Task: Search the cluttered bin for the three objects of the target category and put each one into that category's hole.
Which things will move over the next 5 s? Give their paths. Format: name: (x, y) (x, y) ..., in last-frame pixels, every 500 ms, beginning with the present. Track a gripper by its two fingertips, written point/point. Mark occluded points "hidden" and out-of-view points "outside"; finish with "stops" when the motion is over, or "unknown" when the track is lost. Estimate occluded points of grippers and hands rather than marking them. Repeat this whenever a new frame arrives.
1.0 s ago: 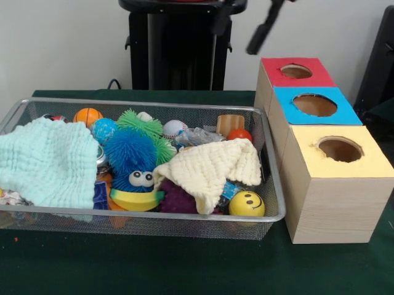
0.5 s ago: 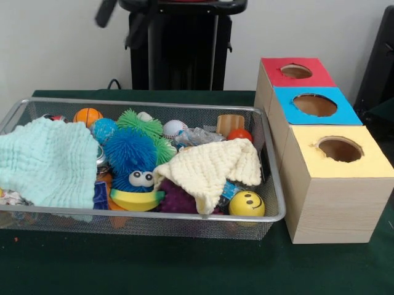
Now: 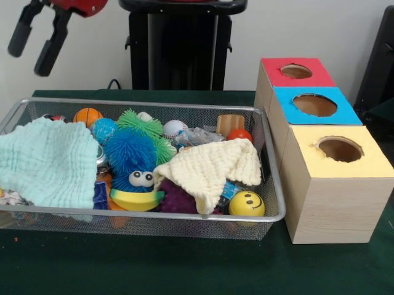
gripper: (33, 62)/(12, 47) (34, 116)/(12, 103) (80, 153)/(56, 141) (84, 167)/(61, 155) (74, 164)/(50, 152) (32, 149)/(10, 137) (17, 134)/outside (46, 152)/(27, 144) (70, 167)/(51, 159) (65, 171)/(48, 164) (62, 176)/(46, 169)

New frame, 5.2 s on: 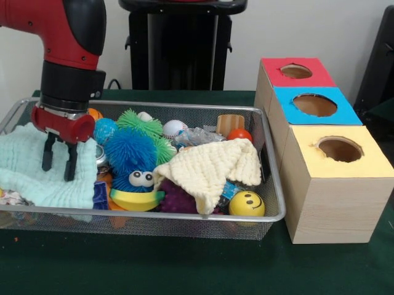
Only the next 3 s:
mint green cloth: (48, 167) (47, 167) (47, 166) (69, 158) (103, 140) (126, 124) (137, 172)
gripper: (62, 178)/(45, 171) (56, 176)/(51, 174) (54, 175)/(54, 175) (71, 133)/(71, 133) (93, 88)/(93, 88) (122, 79)/(116, 78) (148, 83)/(124, 77)

